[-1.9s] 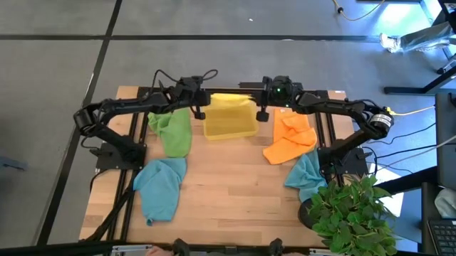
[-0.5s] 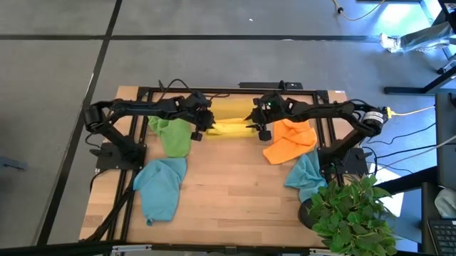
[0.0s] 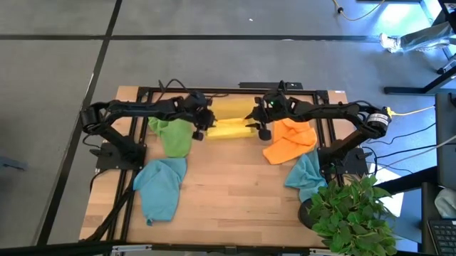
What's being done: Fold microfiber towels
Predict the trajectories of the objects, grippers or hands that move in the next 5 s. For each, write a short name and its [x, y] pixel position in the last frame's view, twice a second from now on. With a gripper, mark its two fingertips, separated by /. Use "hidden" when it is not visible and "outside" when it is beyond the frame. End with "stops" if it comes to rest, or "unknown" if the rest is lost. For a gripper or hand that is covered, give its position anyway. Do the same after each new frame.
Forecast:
robot's left gripper: [217, 121]/[216, 126] [223, 126]/[222, 130] [225, 133]/[224, 137] [224, 123]/[223, 127] [216, 132]/[215, 140] [216, 134]/[214, 143] [216, 138]/[215, 147] [214, 133]/[213, 142] [214, 132]/[213, 141] [217, 127]/[216, 136] [217, 131]/[216, 139]
robot's right gripper: [246, 126]/[245, 119] [243, 126]/[242, 122] [241, 133]/[241, 131] [242, 127]/[241, 124] [246, 137]/[245, 128] [246, 140]/[245, 132] [245, 139]/[244, 131] [244, 136]/[243, 128] stops

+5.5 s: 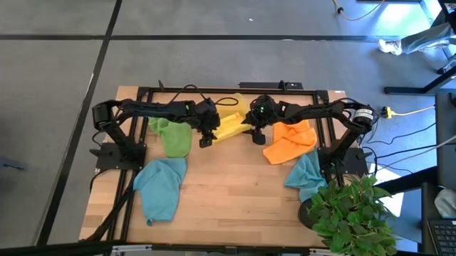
yellow microfiber towel: [229, 128] [228, 127] [228, 127] [227, 127] [225, 126] [226, 126] [224, 129] [222, 131] [222, 121] [222, 107] [225, 103]
robot's left gripper: [216, 131]/[216, 139] [214, 127]/[214, 135] [213, 127]/[214, 136] [213, 128]/[213, 136] [212, 127]/[212, 136] [213, 127]/[213, 135] [212, 131]/[212, 131] [207, 126]/[207, 126] [212, 113]/[212, 113] [213, 100]/[213, 100] [207, 92]/[207, 92]
robot's right gripper: [242, 133]/[242, 124] [242, 133]/[242, 124] [240, 130]/[240, 121] [237, 129]/[237, 120] [238, 126]/[237, 118] [240, 126]/[239, 120] [240, 126]/[239, 126] [235, 132]/[235, 132] [236, 115]/[236, 115] [238, 97]/[238, 97] [238, 96]/[238, 96]

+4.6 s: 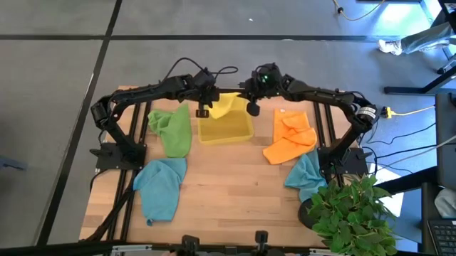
yellow microfiber towel: [222, 104] [225, 103] [224, 106] [222, 102] [222, 93] [222, 100] [222, 109] [222, 118] [222, 127] stops
robot's left gripper: [212, 98]/[212, 98] [207, 90]/[207, 90] [208, 97]/[208, 97] [208, 95]/[208, 95] [205, 80]/[205, 80] [206, 96]/[206, 96] [207, 117]/[207, 117] [208, 132]/[208, 132] [209, 134]/[209, 137] [218, 125]/[217, 130] [220, 128]/[219, 132]
robot's right gripper: [237, 95]/[237, 95] [238, 95]/[238, 95] [237, 102]/[237, 102] [235, 99]/[235, 99] [236, 82]/[236, 82] [237, 97]/[237, 96] [236, 119]/[236, 118] [235, 129]/[235, 129] [239, 135]/[238, 132] [241, 131]/[239, 126] [241, 130]/[239, 126]

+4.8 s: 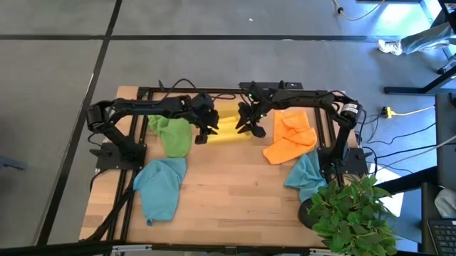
yellow microfiber towel: [223, 129] [223, 129] [223, 129] [221, 122] [221, 114] stops
yellow plastic bin: [225, 123] [225, 123] [225, 122] [224, 116] [223, 109] stops
robot's left gripper: [218, 130]/[217, 135] [220, 120]/[220, 123] [212, 114]/[213, 115] [219, 104]/[219, 105] [224, 91]/[224, 91] [229, 97]/[229, 97] [221, 127]/[221, 127] [212, 142]/[212, 143] [204, 149]/[204, 149] [191, 145]/[193, 151] [182, 151]/[185, 157]
robot's right gripper: [238, 133]/[236, 129] [246, 115]/[245, 112] [250, 102]/[251, 99] [250, 102]/[250, 98] [250, 102]/[251, 99] [253, 102]/[254, 99] [251, 119]/[251, 115] [247, 128]/[247, 125] stops

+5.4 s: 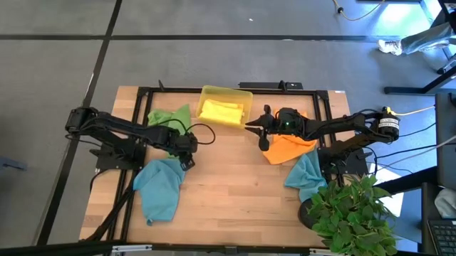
green microfiber towel: [172, 131] [172, 131] [172, 131] [178, 136] [184, 142] [190, 147] [191, 153] [193, 156] [197, 154] stops
robot's left gripper: [187, 150]/[190, 156] [183, 152]/[186, 157] [184, 154]/[188, 159] [185, 152]/[186, 153] [204, 147]/[204, 147] [194, 168]/[194, 168] [183, 185]/[183, 185] stops
robot's right gripper: [245, 128]/[245, 125] [245, 127]/[245, 124] [244, 127]/[245, 123] [244, 127]/[245, 124] [244, 128]/[244, 125] [236, 147]/[235, 144] [222, 156]/[221, 150] [227, 163]/[224, 154] [233, 162]/[230, 153] [237, 172]/[233, 163] [236, 175]/[232, 167]

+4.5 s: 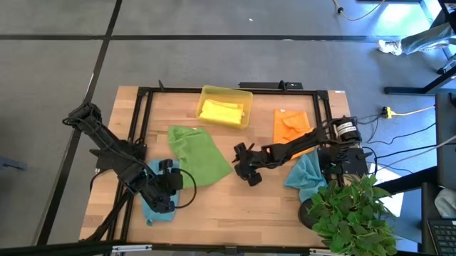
robot's right gripper: [237, 172]/[233, 163] [236, 175]/[232, 167] [234, 176]/[229, 168] [232, 170]/[229, 165] [232, 167]/[230, 165] [238, 164]/[235, 160] [233, 169]/[229, 163] [231, 176]/[227, 171] stops

